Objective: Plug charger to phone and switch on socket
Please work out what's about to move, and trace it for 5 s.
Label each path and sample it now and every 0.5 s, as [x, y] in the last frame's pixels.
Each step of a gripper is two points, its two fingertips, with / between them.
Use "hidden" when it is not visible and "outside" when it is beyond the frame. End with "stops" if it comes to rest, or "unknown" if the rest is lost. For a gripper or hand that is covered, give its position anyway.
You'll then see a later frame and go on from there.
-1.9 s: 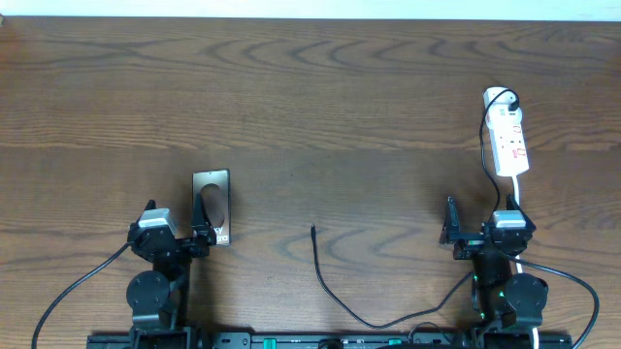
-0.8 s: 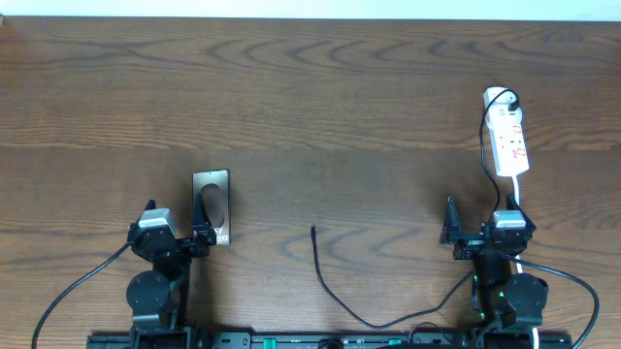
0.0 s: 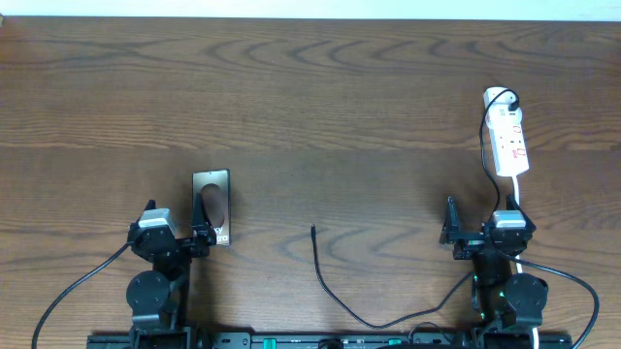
robot's left gripper: [156, 202]/[199, 197] [156, 202]/[199, 197] [156, 202]/[199, 197] [156, 202]/[199, 197] [152, 193]/[197, 189] [160, 151]/[204, 151] [194, 164]/[199, 164] [175, 175]/[222, 172] [188, 198]/[232, 193] [188, 208]/[231, 204] [192, 205]/[236, 202]

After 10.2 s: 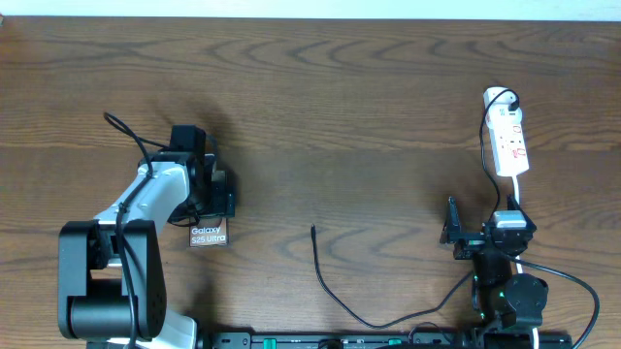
Galaxy smartphone: [208, 207] [208, 207] [208, 207] [208, 207] [208, 207] [208, 207] [207, 203] [205, 190] [240, 172] [276, 153] [282, 147]
robot's left gripper: [191, 215]/[228, 212] [191, 215]/[228, 212] [192, 215]/[227, 212] [193, 215]/[226, 212] [193, 214]/[226, 212] [193, 214]/[226, 212] [193, 214]/[226, 212] [190, 194]/[224, 191] [223, 185]/[253, 179] [272, 165]/[286, 145] [286, 166]/[290, 131]

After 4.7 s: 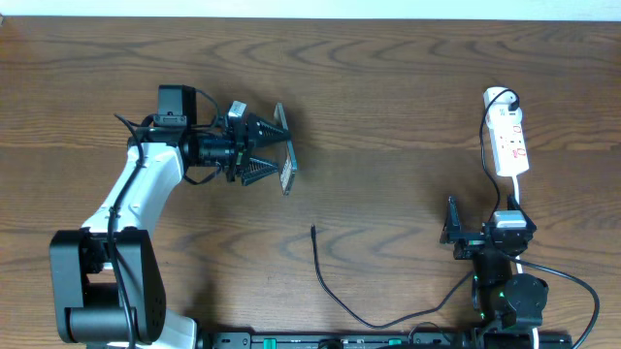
Galaxy smartphone: [285, 148] [280, 146] [276, 144] [276, 144] [276, 144] [276, 144] [276, 144] [276, 144] [274, 144] [269, 141] [265, 136]
robot's left gripper: [280, 163]/[289, 138] [283, 165]/[286, 128] [278, 163]/[276, 123] [278, 163]/[276, 123] [278, 163]/[276, 123] [278, 163]/[276, 123] [278, 163]/[276, 123] [278, 163]/[276, 123] [278, 163]/[276, 123] [270, 160]/[271, 123] [266, 153]/[269, 118]

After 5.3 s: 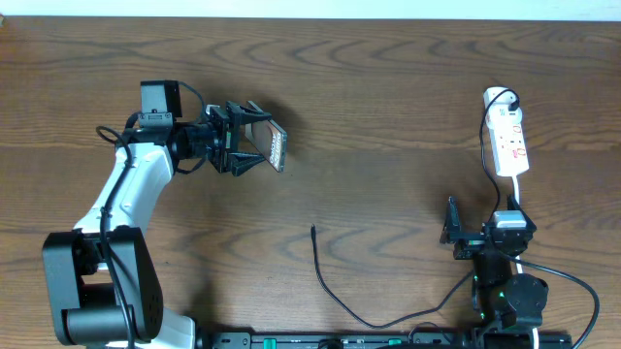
Galaxy smartphone: [265, 136] [267, 129] [274, 127] [282, 129] [288, 128] [298, 125] [310, 128] [323, 131] [334, 135] stops
robot's left gripper: [265, 152]/[269, 118] [261, 142]/[266, 109] [273, 144]/[281, 112] [280, 146]/[289, 114] [285, 144]/[294, 111] [300, 144]/[309, 111] [315, 145]/[325, 112] [321, 148]/[332, 116] [331, 154]/[344, 123] stops
robot's right gripper: [451, 199]/[505, 197] [439, 197]/[488, 187] [412, 167]/[448, 152] [348, 154]/[367, 133] [338, 158]/[358, 139] [318, 160]/[348, 144] [324, 150]/[356, 144] [321, 147]/[354, 144] [320, 150]/[349, 146] [328, 149]/[342, 147] [336, 147]/[337, 147]

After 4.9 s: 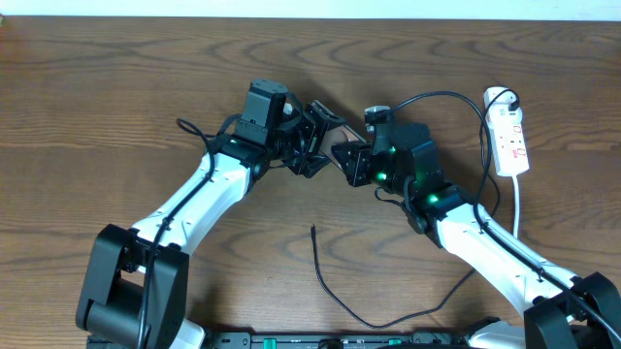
Galaxy smartphone: [336, 136] [337, 135] [342, 123] [346, 112] [340, 106] [325, 106] [310, 106] [304, 109] [304, 109] [275, 110] [239, 111]
robot's left gripper: [332, 155]/[344, 123] [331, 158]/[346, 120] [327, 155]/[340, 115] [289, 125]/[298, 88] [291, 109]/[296, 71] [295, 101]/[298, 64] [298, 95]/[302, 66] [297, 85]/[299, 73] [297, 80]/[298, 78] [296, 79]/[296, 77] [225, 68]/[225, 67]
robot's right gripper: [333, 148]/[338, 147] [337, 146]/[338, 146] [365, 133]/[365, 133] [366, 123]/[366, 124] [342, 112]/[342, 112] [320, 114]/[320, 114] [315, 113]/[315, 113] [308, 117]/[308, 117] [309, 116]/[308, 116] [312, 95]/[306, 134] [317, 101]/[322, 130]

